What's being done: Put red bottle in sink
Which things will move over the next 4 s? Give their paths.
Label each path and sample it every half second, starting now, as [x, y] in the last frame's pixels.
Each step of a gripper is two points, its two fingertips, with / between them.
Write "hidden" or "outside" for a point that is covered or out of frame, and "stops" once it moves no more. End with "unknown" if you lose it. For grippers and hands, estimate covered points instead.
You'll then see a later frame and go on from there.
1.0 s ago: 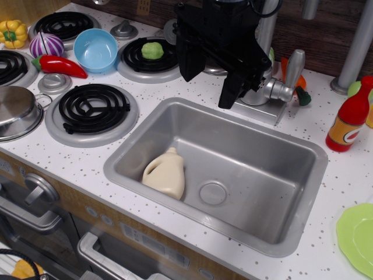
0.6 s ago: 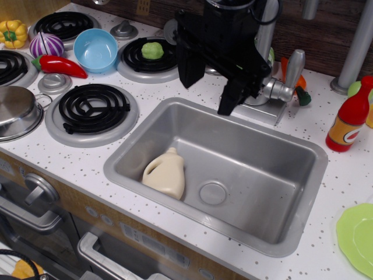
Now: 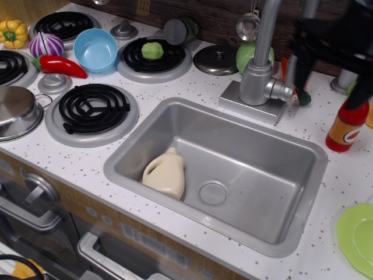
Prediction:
red bottle with orange label: [350, 118] [350, 118] [350, 118] [350, 118] [342, 118] [321, 117] [301, 116] [273, 132] [240, 159]
black robot gripper: [300, 89]/[350, 109] [331, 78]/[369, 98] [344, 73]/[372, 92] [344, 81]/[372, 100] [333, 89]/[365, 107] [319, 90]/[343, 104] [304, 90]/[322, 101] [275, 108]/[291, 117] [238, 138]/[253, 147]

